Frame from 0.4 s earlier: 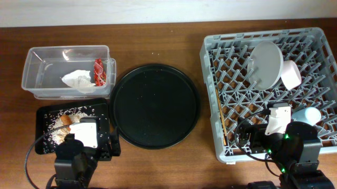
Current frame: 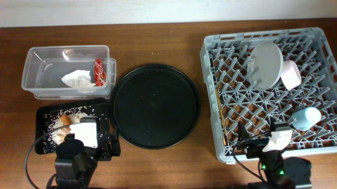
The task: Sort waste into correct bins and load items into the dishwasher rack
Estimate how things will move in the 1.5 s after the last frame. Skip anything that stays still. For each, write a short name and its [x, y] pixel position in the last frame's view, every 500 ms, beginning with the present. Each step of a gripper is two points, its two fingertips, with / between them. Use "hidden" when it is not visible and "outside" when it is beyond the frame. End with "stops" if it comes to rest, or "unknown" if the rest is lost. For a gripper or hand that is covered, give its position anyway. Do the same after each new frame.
robot's left gripper: [88, 128]/[118, 128] [88, 128]/[118, 128] [87, 122]/[116, 121] [89, 118]/[118, 121]
robot's right gripper: [240, 123]/[269, 120] [234, 116]/[261, 113] stops

